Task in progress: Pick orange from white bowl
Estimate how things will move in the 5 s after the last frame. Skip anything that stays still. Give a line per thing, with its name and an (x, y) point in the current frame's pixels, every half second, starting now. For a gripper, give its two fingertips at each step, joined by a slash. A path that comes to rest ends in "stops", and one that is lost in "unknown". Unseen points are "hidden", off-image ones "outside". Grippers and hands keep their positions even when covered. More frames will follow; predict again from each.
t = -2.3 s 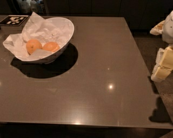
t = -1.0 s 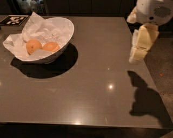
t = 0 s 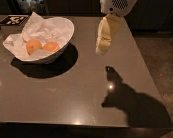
robot gripper: (100, 53)/(104, 13) (90, 49)/(95, 10) (75, 44)/(81, 5) (69, 41)/(76, 3) (60, 37)/(69, 3) (57, 36)/(70, 5) (52, 37)/(71, 11) (45, 41)/(66, 16) (41, 44)/(62, 19) (41, 44)/(59, 24) (42, 44)/(55, 30)

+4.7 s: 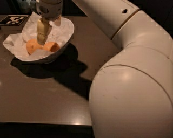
robot gripper: (41, 44)/(58, 25) (41, 45)/(54, 32) (41, 47)/(55, 34) (42, 48)/(56, 35) (45, 49)/(56, 38) (44, 50)/(57, 38) (43, 50)/(57, 39) (42, 52)/(56, 41) (44, 54)/(56, 44) (46, 54)/(56, 45) (46, 54)/(56, 46)

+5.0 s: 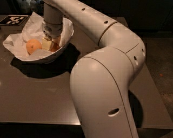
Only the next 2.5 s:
orange: (52, 49) (53, 44) (54, 38) (57, 35) (67, 36) (74, 37)
robot gripper: (46, 54)/(56, 46) (48, 50)/(58, 39) (49, 46)/(57, 33) (55, 44)/(60, 29) (65, 47)/(69, 29) (71, 49)/(74, 29)

